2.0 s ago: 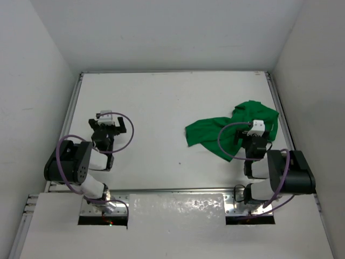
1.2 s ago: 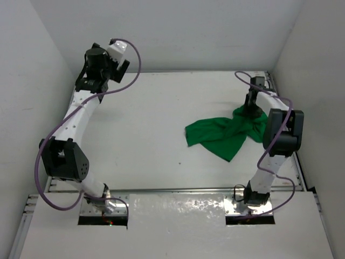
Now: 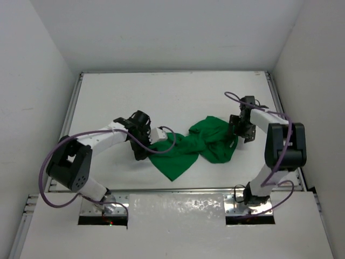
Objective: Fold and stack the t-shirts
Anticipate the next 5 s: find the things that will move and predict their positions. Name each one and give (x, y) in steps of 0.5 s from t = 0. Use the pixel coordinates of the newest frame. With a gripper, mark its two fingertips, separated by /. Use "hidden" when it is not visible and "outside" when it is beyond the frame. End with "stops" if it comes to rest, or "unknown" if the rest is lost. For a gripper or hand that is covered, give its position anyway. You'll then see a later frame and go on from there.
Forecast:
green t-shirt: (190, 146) (190, 145) (192, 146) (192, 146) (192, 145) (189, 134) (186, 112) (174, 119) (181, 119) (203, 83) (207, 103)
robot's left gripper: (140, 143)/(145, 159) (139, 148)/(140, 149) (140, 143)/(140, 144) (139, 143)/(140, 145) (139, 143)/(139, 144) (133, 128)/(134, 130) (113, 77)/(114, 79) (84, 63)/(86, 65) (124, 68)/(126, 69) (113, 52)/(115, 54) (85, 52)/(87, 54)
robot's right gripper: (230, 139)/(244, 142) (236, 140)/(236, 141) (244, 131)/(251, 133) (222, 133)/(231, 135) (219, 128)/(225, 129) (227, 123)/(228, 123) (258, 101)/(259, 101) (283, 90)/(283, 90) (250, 59)/(250, 59) (287, 38)/(288, 38) outside

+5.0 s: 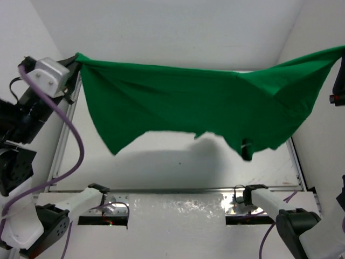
green t-shirt: (208, 100) (189, 144) (183, 137) (178, 127) (177, 126) (177, 126) (177, 126) (181, 127) stops
robot's left gripper: (86, 52)/(88, 54) (120, 80)/(122, 82) (133, 99)/(134, 99) (128, 80)/(132, 82) (109, 82)/(123, 84) (107, 135)/(121, 137) (109, 146)/(115, 147) (106, 142)/(112, 146) (120, 146)/(122, 158) (121, 145)/(122, 158) (124, 150)/(124, 151)
robot's right gripper: outside (261, 55)/(261, 55) (225, 84)/(226, 84) (222, 68)/(223, 68) (225, 70)/(240, 75) (230, 142)/(242, 145) (223, 161)/(230, 164) (231, 156)/(231, 156) (232, 148)/(246, 153) (223, 173)/(236, 177) (220, 169)/(221, 170)

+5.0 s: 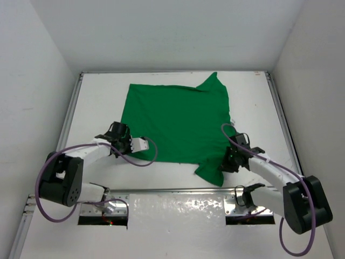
green t-shirt: (183, 127) (183, 129) (182, 132) (180, 132) (181, 121) (185, 92) (191, 88) (184, 111) (178, 127) (178, 129) (179, 120)
robot's left gripper: (124, 150)/(124, 151) (122, 152)/(122, 153) (117, 161)/(117, 162) (119, 145)/(120, 146) (125, 132)/(125, 134) (124, 25)/(125, 26) (127, 63)/(128, 64) (120, 137)/(121, 138) (113, 157)/(113, 158) (118, 148)/(119, 149) (120, 131)/(121, 132)
robot's right gripper: (220, 169)/(221, 170) (224, 170)/(224, 170) (231, 170)/(231, 170) (228, 151)/(228, 151) (229, 145)/(229, 145) (249, 19)/(249, 20) (236, 71)/(236, 71) (225, 154)/(225, 154) (227, 170)/(227, 170) (227, 149)/(227, 149) (225, 120)/(225, 120)

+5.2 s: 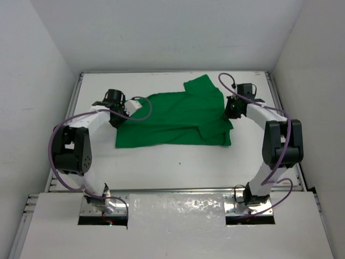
green t-shirt: (179, 117) (178, 117) (178, 117) (178, 117) (179, 117) (178, 119) (175, 122) (175, 122) (174, 122) (175, 124) (175, 139)
robot's left gripper: (118, 124)/(119, 125) (118, 124)/(118, 125) (114, 117)/(119, 122) (111, 137)/(122, 140) (114, 138)/(123, 140) (117, 138)/(118, 138) (113, 143)/(114, 143) (112, 142)/(114, 142) (112, 141)/(113, 141) (108, 137)/(109, 138) (107, 159)/(108, 160)
robot's right gripper: (224, 116)/(224, 116) (221, 117)/(221, 117) (217, 113)/(228, 116) (228, 128)/(236, 131) (225, 138)/(228, 139) (234, 142)/(234, 142) (244, 147)/(246, 147) (224, 152)/(230, 154) (226, 146)/(229, 147) (236, 148)/(236, 148) (238, 166)/(238, 167)

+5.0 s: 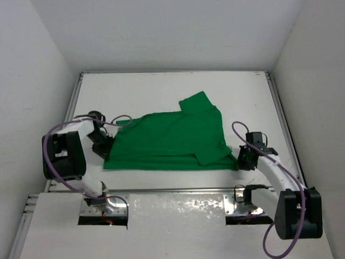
green t-shirt: (175, 140) (174, 142) (174, 143) (174, 143) (174, 143) (174, 143) (174, 143) (173, 144) (171, 148) (171, 151) (171, 153)
robot's left gripper: (107, 160)/(108, 160) (96, 155)/(109, 161) (107, 118)/(118, 128) (112, 117)/(123, 126) (115, 118)/(125, 128) (121, 125)/(125, 132) (124, 131)/(125, 132) (119, 119)/(120, 120) (110, 125)/(111, 126) (108, 136)/(109, 137) (107, 142)/(108, 144)
robot's right gripper: (238, 167)/(239, 167) (242, 160)/(255, 166) (230, 101)/(242, 104) (201, 93)/(211, 95) (195, 93)/(202, 94) (204, 98)/(204, 98) (206, 102)/(206, 102) (214, 100)/(215, 100) (226, 123)/(226, 123) (221, 139)/(221, 139) (219, 151)/(220, 151)

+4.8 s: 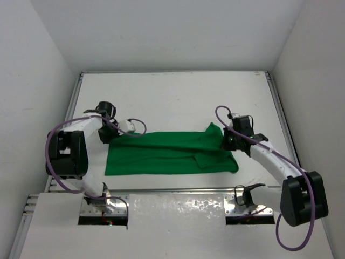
robot's left gripper: (108, 141)/(108, 142) (105, 131)/(108, 142) (153, 109)/(156, 118) (194, 140)/(196, 148) (198, 143)/(200, 147) (199, 145)/(200, 146) (201, 142)/(201, 143) (195, 150)/(196, 151) (194, 140)/(194, 141) (192, 141)/(193, 142) (182, 125)/(192, 138)
robot's right gripper: (221, 146)/(221, 146) (213, 153)/(219, 154) (216, 148)/(220, 148) (215, 156)/(221, 157) (214, 157)/(219, 157) (218, 158)/(218, 158) (221, 155)/(222, 155) (219, 167)/(219, 167) (218, 149)/(218, 149) (218, 145)/(219, 145) (218, 123)/(226, 122)

